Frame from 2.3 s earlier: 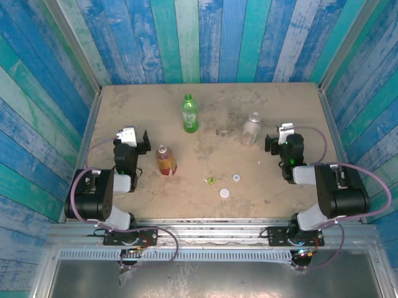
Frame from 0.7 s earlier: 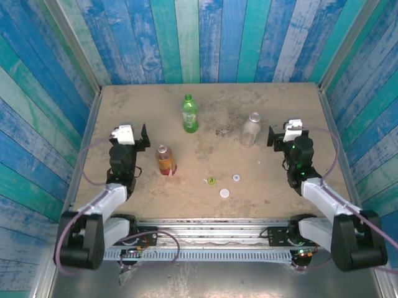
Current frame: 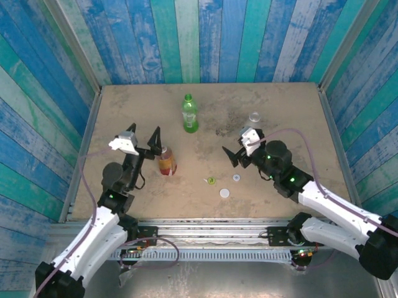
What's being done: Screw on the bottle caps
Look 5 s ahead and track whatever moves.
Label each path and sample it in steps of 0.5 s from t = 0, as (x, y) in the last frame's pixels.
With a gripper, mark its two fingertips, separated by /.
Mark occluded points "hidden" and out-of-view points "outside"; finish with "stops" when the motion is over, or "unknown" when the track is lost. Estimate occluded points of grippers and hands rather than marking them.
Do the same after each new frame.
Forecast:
amber-labelled tea bottle: (166, 161) (166, 161) (166, 161) (166, 161) (168, 160) (178, 158) (197, 159) (212, 160) stops
robot's left gripper: (136, 124)/(158, 128) (151, 146)/(171, 150) (154, 152)/(174, 155) (157, 152)/(174, 156) (160, 153)/(173, 156) (174, 148)/(186, 153) (206, 144)/(213, 155) (213, 149)/(219, 163) (212, 148)/(219, 167) (213, 147)/(219, 164) (215, 149)/(220, 162)
robot's right gripper: (224, 146)/(243, 129) (213, 153)/(229, 134) (211, 153)/(227, 135) (209, 155)/(224, 136) (209, 156)/(224, 137) (215, 158)/(231, 140) (227, 159)/(247, 144) (229, 159)/(248, 146) (229, 160)/(248, 147) (228, 162)/(247, 148) (231, 160)/(252, 150)

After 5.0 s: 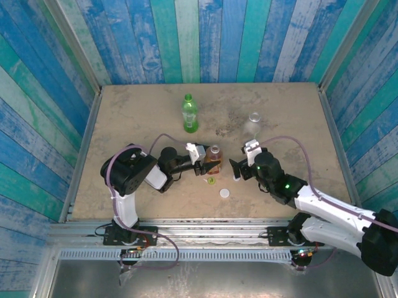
robot's right gripper: (231, 160)/(251, 150) (231, 166)/(250, 158) (233, 171)/(245, 166) (234, 176)/(243, 172) (233, 178)/(240, 175) stops

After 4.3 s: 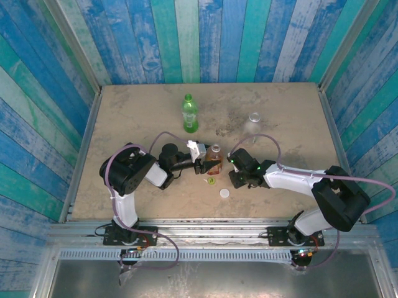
robot's right gripper: (232, 177)/(239, 174) (233, 178)/(239, 175) (233, 178)/(239, 175) (233, 179)/(239, 176) (233, 178)/(239, 175) (233, 171)/(239, 168) (223, 157)/(229, 153) (215, 150)/(221, 145) (214, 146)/(220, 142) stops

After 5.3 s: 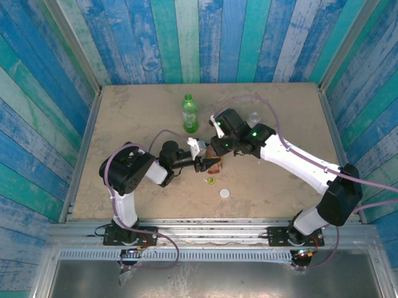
amber-labelled tea bottle: (215, 159) (214, 159) (213, 159) (213, 160) (213, 160) (213, 161) (213, 164) (212, 168) stops
white cap with blue print: hidden hidden (215, 147) (214, 147) (214, 148) (214, 148) (215, 151) (216, 156) (215, 159) stops
robot's left gripper: (216, 147)/(220, 159) (216, 148)/(220, 160) (215, 150)/(219, 162) (215, 150)/(219, 163) (215, 150)/(218, 163) (215, 150)/(218, 163) (215, 155)/(218, 167) (216, 159)/(217, 173) stops
robot's right gripper: (212, 145)/(218, 142) (210, 149)/(224, 141) (219, 148)/(230, 134) (212, 141)/(218, 133) (214, 145)/(219, 139) (214, 146)/(220, 139) (221, 152)/(228, 138) (221, 166)/(221, 151) (215, 166)/(213, 154) (214, 164)/(213, 156) (214, 163)/(212, 156)

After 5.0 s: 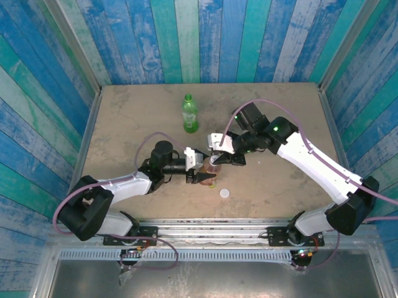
amber-labelled tea bottle: (210, 170) (209, 159) (211, 150) (211, 158) (210, 167) (210, 165) (210, 154) (211, 150) (213, 156) (215, 161) (215, 158)
white cap with blue print: (215, 160) (213, 146) hidden hidden (216, 163) (216, 156) (215, 145) (216, 140) (217, 147) (219, 154) (218, 150)
robot's left gripper: (215, 160)/(216, 175) (211, 147)/(216, 161) (213, 137)/(219, 150) (213, 149)/(216, 164) (217, 162)/(214, 177) (216, 163)/(214, 178) (216, 159)/(215, 174) (212, 133)/(220, 147) (207, 136)/(217, 149) (216, 150)/(219, 166) (222, 157)/(220, 173)
robot's right gripper: (214, 163)/(212, 156) (210, 147)/(213, 141) (213, 135)/(218, 132) (215, 147)/(221, 133) (220, 170)/(218, 155) (215, 169)/(212, 159) (214, 165)/(213, 158) (213, 136)/(219, 132) (210, 138)/(220, 132) (221, 159)/(223, 143) (216, 165)/(213, 155)

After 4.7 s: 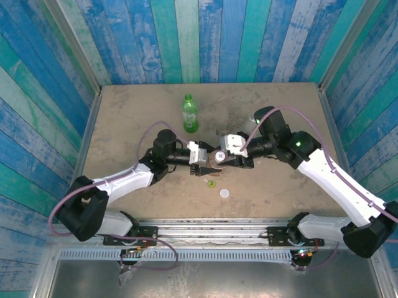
amber-labelled tea bottle: (216, 163) (215, 155) (214, 149) (211, 144) (213, 154) (215, 163) (216, 157) (213, 150) (211, 145) (212, 153) (214, 161)
white cap with blue print: (220, 156) (218, 146) (216, 137) (213, 133) (215, 144) (217, 154) (217, 148) (215, 139) (213, 134) (214, 142) (215, 151)
robot's left gripper: (222, 154)/(221, 170) (222, 156)/(220, 173) (214, 134)/(221, 147) (210, 130)/(219, 142) (219, 150)/(220, 166) (220, 155)/(219, 170) (220, 152)/(220, 167) (209, 128)/(219, 140) (212, 136)/(218, 149) (219, 153)/(218, 169) (218, 152)/(218, 167)
robot's right gripper: (219, 164)/(217, 150) (216, 164)/(214, 157) (211, 137)/(214, 131) (212, 139)/(220, 128) (216, 154)/(218, 141) (213, 159)/(214, 148) (213, 157)/(213, 150) (204, 128)/(210, 124) (211, 138)/(219, 126) (214, 158)/(216, 146) (213, 154)/(213, 148)

